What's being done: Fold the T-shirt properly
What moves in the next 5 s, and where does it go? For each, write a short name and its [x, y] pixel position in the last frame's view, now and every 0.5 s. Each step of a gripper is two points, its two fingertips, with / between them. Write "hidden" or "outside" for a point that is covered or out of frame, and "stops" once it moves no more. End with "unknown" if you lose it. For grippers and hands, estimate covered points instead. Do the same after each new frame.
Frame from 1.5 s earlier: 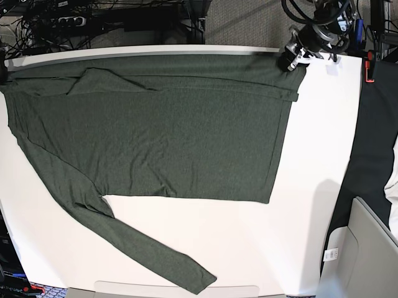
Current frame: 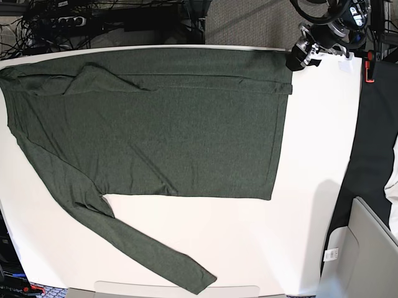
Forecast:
robot's left gripper: [293, 62]/[290, 68] [296, 68]/[293, 73] [302, 102]/[299, 108] [309, 128]/[305, 134] [290, 164]/[285, 170] [277, 175]/[271, 180] [283, 179]/[276, 184] [263, 179]/[256, 184] [259, 180]/[258, 181] [268, 179]/[267, 179] [268, 172]/[267, 172]
robot's right gripper: outside outside outside [8, 179]/[3, 174] [29, 197]/[22, 193] [35, 201]/[29, 196] [36, 204]/[30, 199] [42, 206]/[35, 201] [42, 204]/[35, 200] [37, 197]/[29, 193] [48, 191]/[39, 189]

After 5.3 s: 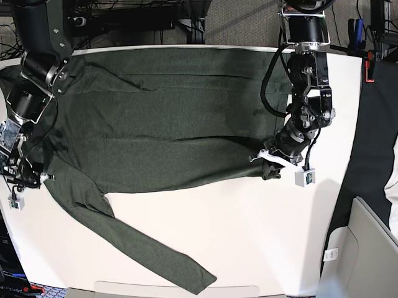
robot's left gripper: [268, 172]/[267, 172] [268, 169]/[267, 169] [268, 167]/[267, 167] [274, 167]/[273, 168] [280, 163]/[279, 164] [281, 152]/[280, 152] [280, 145]/[279, 145] [280, 146]/[279, 147] [280, 147]/[279, 147] [281, 150]/[280, 150] [281, 147]/[279, 147]
robot's right gripper: [43, 180]/[34, 178] [30, 165]/[22, 164] [39, 160]/[31, 158] [41, 160]/[39, 160] [31, 152]/[30, 152] [23, 157]/[22, 157] [32, 165]/[17, 165] [52, 166]/[38, 166] [45, 162]/[44, 162] [32, 161]/[31, 161] [41, 177]/[27, 178]

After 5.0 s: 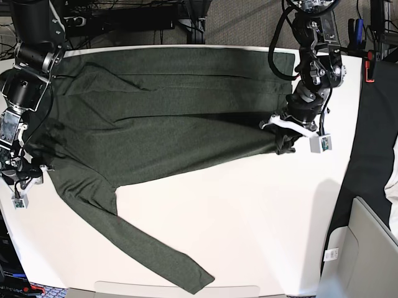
dark green long-sleeved T-shirt: [141, 130] [141, 129] [141, 129] [141, 129] [140, 124] [138, 119] stops
robot's left gripper: [281, 147]/[279, 147] [280, 145]/[279, 145] [281, 145]/[279, 145] [276, 146]/[275, 146] [276, 140]/[275, 140] [289, 133]/[288, 133] [287, 127]/[286, 127] [282, 119]/[281, 119] stops
robot's right gripper: [41, 177]/[27, 178] [58, 170]/[45, 171] [61, 171]/[49, 171] [56, 168]/[55, 168] [42, 159]/[41, 159] [28, 150]/[27, 150] [17, 142]/[16, 142] [23, 147]/[22, 147] [43, 158]/[40, 158] [49, 163]/[38, 161] [57, 159]/[47, 156]

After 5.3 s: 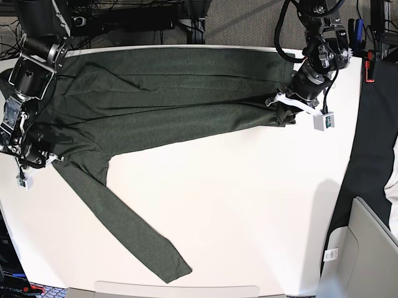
robot's left gripper: [281, 118]/[280, 118] [282, 119]/[281, 120] [286, 110]/[285, 110] [283, 99]/[280, 99] [285, 111]/[277, 113] stops
robot's right gripper: [53, 154]/[53, 154] [40, 147]/[40, 147] [34, 138]/[33, 138] [36, 141]/[35, 141] [39, 158]/[38, 158] [58, 181]/[46, 183] [73, 172]/[61, 174] [75, 171]/[68, 172] [65, 161]/[64, 162] [67, 151]/[66, 151] [74, 121]/[73, 121]

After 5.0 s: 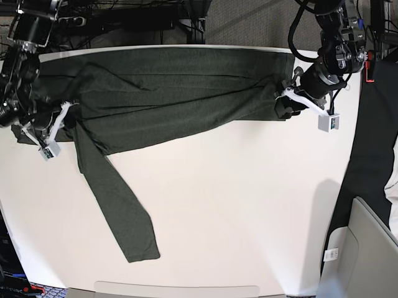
robot's right gripper: [74, 121]/[73, 121] [80, 104]/[79, 104] [73, 101]/[72, 102] [71, 95]/[70, 96] [68, 86]/[68, 86] [58, 118]/[46, 127] [99, 166]/[87, 173] [112, 190]/[101, 196] [101, 185]/[89, 188] [106, 181]/[95, 183] [117, 179]/[114, 179]

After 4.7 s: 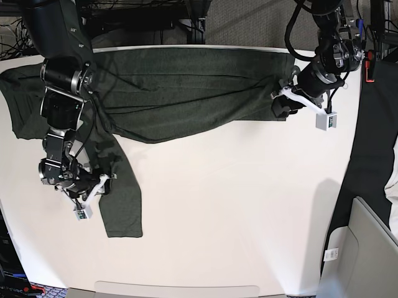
dark green long-sleeved T-shirt: [134, 107] [134, 106] [134, 106] [134, 106] [134, 106] [134, 106] [134, 105] [134, 105] [135, 102] [136, 99] [137, 97]
robot's right gripper: [112, 182]/[101, 184] [113, 177]/[113, 177] [108, 165]/[108, 165] [130, 169]/[130, 169] [97, 189]/[96, 189] [110, 186]/[88, 190] [120, 175]/[98, 179] [112, 174]/[111, 174] [126, 183]/[125, 184] [160, 151]/[159, 152] [197, 132]/[196, 133]

